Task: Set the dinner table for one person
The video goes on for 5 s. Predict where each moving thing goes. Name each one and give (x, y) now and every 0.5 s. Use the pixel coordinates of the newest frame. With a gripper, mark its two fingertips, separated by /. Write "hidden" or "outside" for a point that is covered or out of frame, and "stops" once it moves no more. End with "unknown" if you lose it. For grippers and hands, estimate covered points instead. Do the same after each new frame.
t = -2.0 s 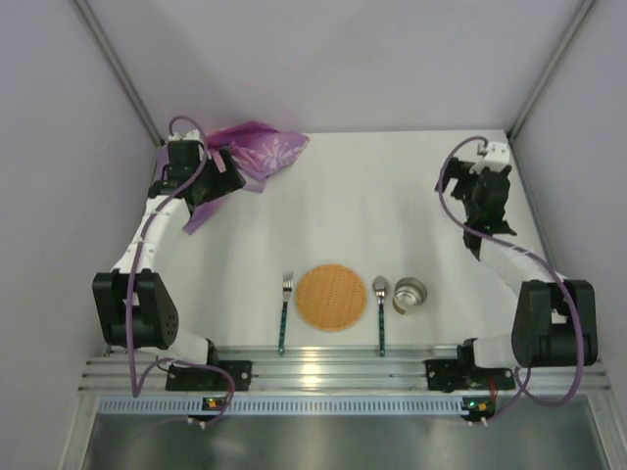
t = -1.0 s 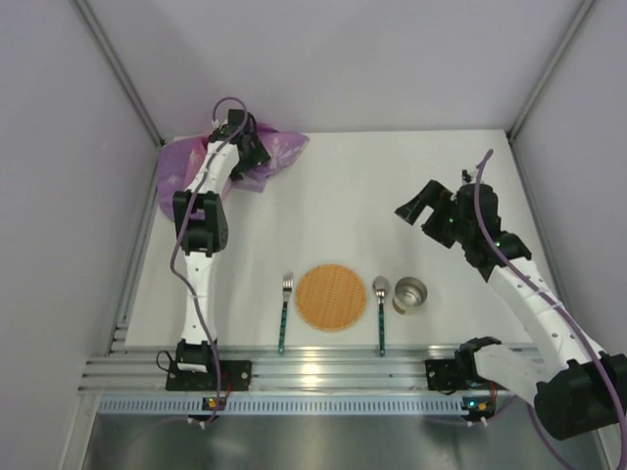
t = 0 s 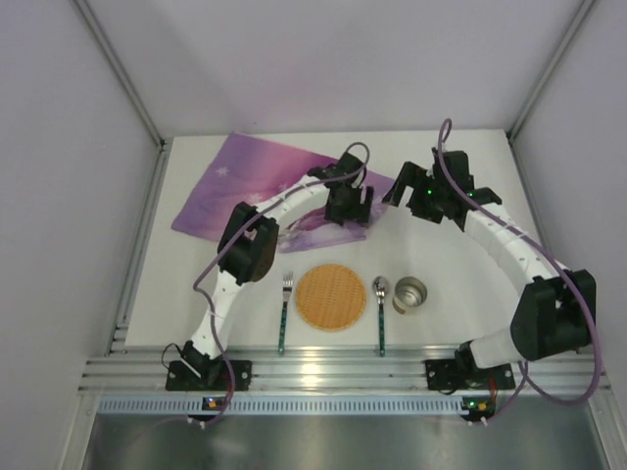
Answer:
purple printed placemat: (277, 196) (287, 201) (296, 201) (301, 193) (304, 188) (306, 186) (306, 186) (314, 192) (327, 203) (341, 209) (341, 209)
robot's left gripper: (342, 222)/(365, 224) (323, 193)/(352, 184) (267, 221)/(295, 208) (260, 226)/(289, 214) (258, 227)/(287, 216) (250, 233)/(280, 222) (239, 253)/(270, 240) (237, 256)/(268, 243) (237, 257)/(268, 244) (253, 291)/(283, 282) (263, 320)/(288, 315)
robot's right gripper: (385, 200)/(413, 212) (386, 213)/(412, 228) (365, 218)/(383, 232) (370, 186)/(371, 187) (376, 185)/(402, 197) (378, 205)/(396, 214) (388, 218)/(388, 219) (401, 228)/(401, 228) (413, 241)/(415, 242) (413, 233)/(442, 244) (416, 224)/(447, 237)

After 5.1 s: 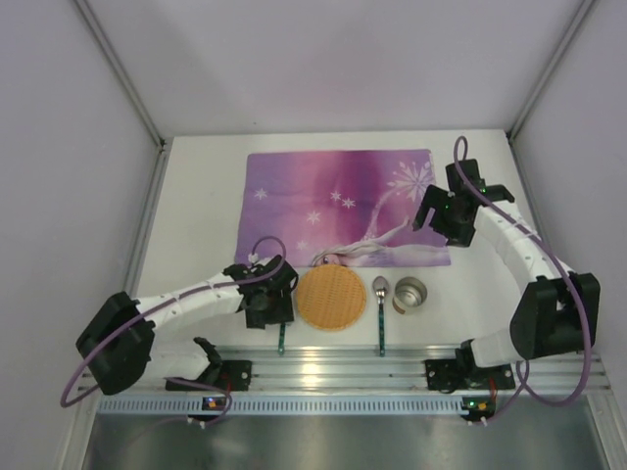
green-handled fork: (284, 311) (282, 297) (279, 256) (280, 206) stops
metal cup: (409, 295) (409, 295) (409, 295) (409, 295) (409, 295) (409, 295) (409, 289) (408, 242) (419, 181) (409, 172) (402, 168)
robot's left gripper: (265, 326)/(289, 323) (286, 320)/(287, 320) (274, 245)/(275, 245) (281, 213)/(282, 213) (264, 220)/(288, 218) (259, 212)/(285, 209) (252, 226)/(278, 222) (247, 230)/(274, 226) (249, 234)/(276, 230) (251, 245)/(277, 240) (253, 248)/(279, 244)
robot's right gripper: (417, 229)/(447, 242) (421, 236)/(452, 248) (416, 241)/(449, 250) (412, 248)/(446, 256) (392, 256)/(426, 259) (368, 276)/(401, 275) (384, 290)/(398, 290) (395, 235)/(396, 235) (408, 162)/(409, 162) (394, 174)/(395, 174) (376, 165)/(405, 171)

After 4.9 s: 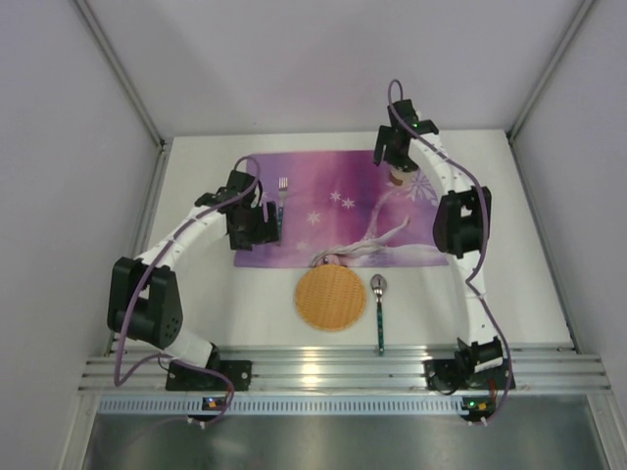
green-handled spoon: (379, 312) (379, 312) (379, 312) (379, 312) (378, 313) (382, 314) (392, 264) (381, 210) stops
robot's left gripper: (252, 248)/(279, 244) (255, 249)/(281, 244) (259, 249)/(286, 244) (263, 260)/(291, 256) (251, 272)/(280, 266) (251, 274)/(279, 268) (259, 261)/(287, 257) (267, 240)/(295, 238) (271, 231)/(298, 229) (274, 230)/(301, 228) (277, 272)/(303, 270)
robot's right gripper: (378, 165)/(403, 170) (384, 137)/(415, 145) (387, 261)/(415, 263) (379, 303)/(393, 302) (373, 312)/(381, 311) (376, 312)/(378, 312) (395, 258)/(398, 257) (378, 203)/(380, 203) (378, 204)/(380, 204) (372, 205)/(386, 205) (377, 214)/(396, 213)

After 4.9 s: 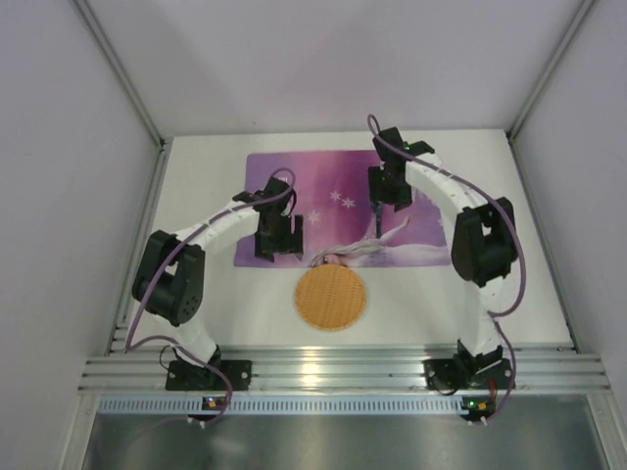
round woven plate: (331, 297) (338, 303) (342, 305) (361, 308) (351, 244) (337, 217) (328, 201) (328, 204) stops
robot's left gripper: (275, 261)/(301, 259) (300, 287)/(320, 283) (313, 296)/(323, 294) (333, 301)/(334, 301) (329, 241)/(330, 241) (313, 215)/(314, 214) (306, 202)/(307, 202) (304, 208)/(305, 208) (289, 223)/(310, 215) (241, 182)/(271, 177) (220, 179)/(255, 173)
robot's right gripper: (375, 211)/(394, 210) (406, 274)/(426, 272) (409, 273)/(430, 272) (411, 278)/(432, 277) (413, 279)/(434, 278) (414, 278)/(436, 278) (415, 278)/(436, 278) (414, 281)/(436, 280) (413, 281)/(435, 281) (382, 233)/(414, 229) (388, 241)/(420, 235)

